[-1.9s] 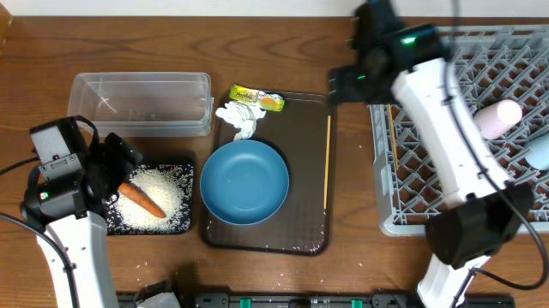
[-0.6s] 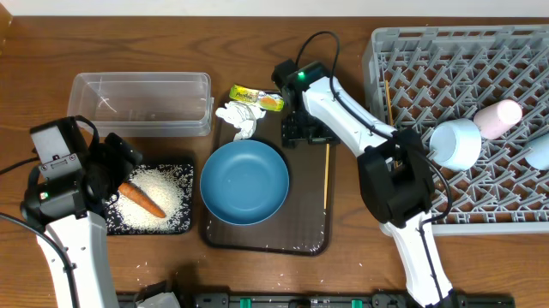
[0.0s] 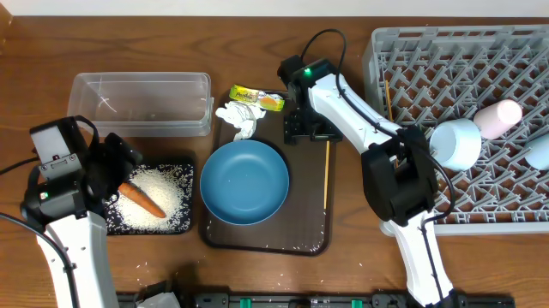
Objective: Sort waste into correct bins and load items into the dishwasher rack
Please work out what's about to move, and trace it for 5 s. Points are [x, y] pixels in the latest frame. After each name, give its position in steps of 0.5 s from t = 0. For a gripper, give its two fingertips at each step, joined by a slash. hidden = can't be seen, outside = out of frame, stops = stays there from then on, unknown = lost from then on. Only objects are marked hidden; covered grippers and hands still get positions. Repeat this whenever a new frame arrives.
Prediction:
wooden chopstick: [328, 163] [320, 163] [318, 155] [382, 97] [393, 110] [391, 124] stops
dark blue bowl: [244, 182] [244, 182] [244, 182] [244, 182] [244, 182] [244, 182] [244, 182] [244, 182] [245, 182] [245, 181] [268, 161]
right gripper: [293, 140]/[330, 138] [305, 142]/[322, 141] [315, 133]/[320, 133] [379, 75]/[385, 75] [389, 74]/[407, 73] [349, 111]/[370, 106] [286, 162]/[305, 152] [224, 212]/[240, 198] [215, 220]/[226, 209] [220, 217]/[226, 211] [238, 189]/[244, 184]

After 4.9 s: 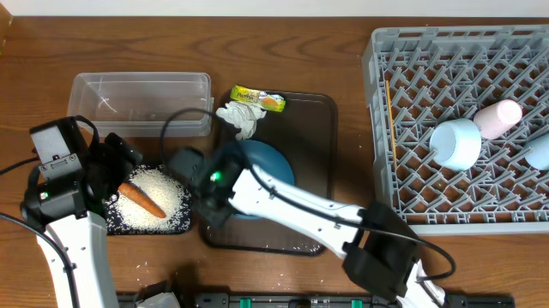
dark blue bowl: [250, 179] [339, 90] [368, 62] [381, 49] [397, 52] [412, 58] [427, 71] [432, 81] stops
right gripper: [220, 212]/[226, 206] [310, 98]/[316, 94] [353, 59]/[357, 58] [383, 38]/[384, 41] [406, 37]/[407, 41] [430, 36]/[431, 41] [467, 31]/[474, 45] [489, 58]/[503, 85] [469, 128]/[481, 157] [449, 198]/[459, 229] [446, 208]/[460, 217]

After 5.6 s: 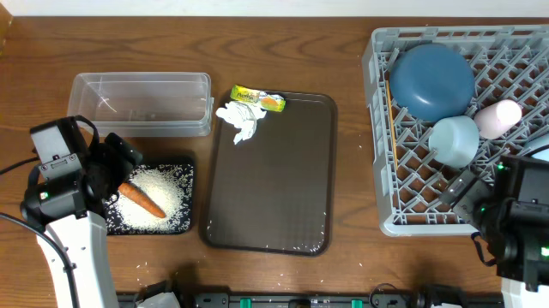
left gripper: [112, 141]/[137, 163] [119, 136]/[146, 155] [184, 141]/[214, 156] [233, 117]/[266, 130] [246, 92]/[280, 98] [250, 92]/[277, 102] [253, 92]/[273, 107] [257, 94]/[269, 107] [260, 98]/[266, 104] [236, 89]/[242, 95] [175, 87]/[182, 92]

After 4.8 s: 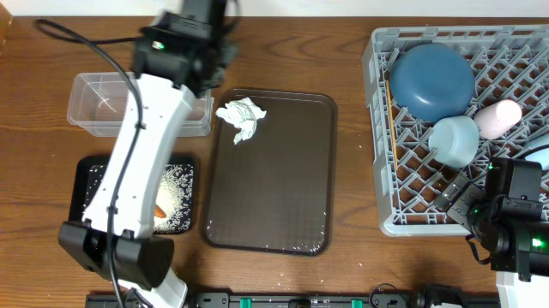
yellow-green snack wrapper: hidden hidden [183, 110] [183, 109] [183, 109] [183, 109] [183, 109] [178, 109] [172, 110] [164, 110] [164, 110]
small crumpled white tissue: [245, 125] [245, 125] [245, 125] [245, 125] [245, 125] hidden hidden hidden hidden [147, 112] [147, 112]
left gripper: [199, 75]/[206, 81] [164, 94]/[176, 98] [182, 98]/[205, 102] [239, 107]/[268, 113] [238, 117]/[258, 122] [242, 113]/[250, 117] [241, 104]/[248, 108] [206, 102]/[221, 106] [163, 101]/[189, 106] [232, 98]/[260, 104] [233, 113]/[261, 119]

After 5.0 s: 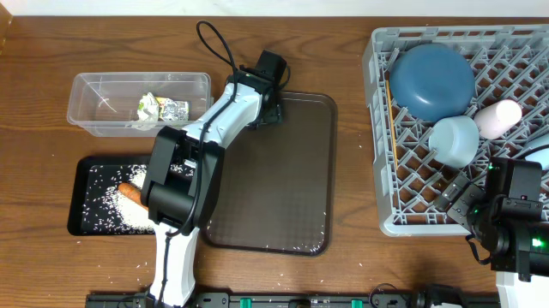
left gripper: [233, 113]/[261, 119] [242, 114]/[250, 117] [243, 114]/[249, 116] [253, 104]/[260, 107] [192, 86]/[199, 89] [142, 98]/[167, 92] [136, 113]/[162, 126] [144, 173]/[170, 194] [156, 195]/[181, 216] [161, 188]/[188, 208] [164, 179]/[204, 181]

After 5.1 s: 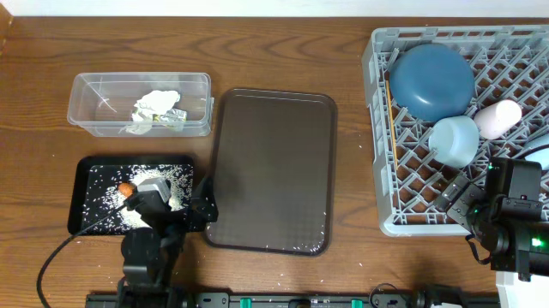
left gripper: [165, 177]/[208, 175] [156, 175]/[201, 171] [145, 175]/[191, 171] stops
right gripper: [441, 204]/[462, 180] [441, 204]/[462, 180] [441, 204]/[462, 180] [441, 204]/[462, 180] [440, 198]/[466, 184] [439, 187]/[472, 190] [437, 176]/[479, 197] [424, 166]/[462, 178] [412, 172]/[460, 174] stops

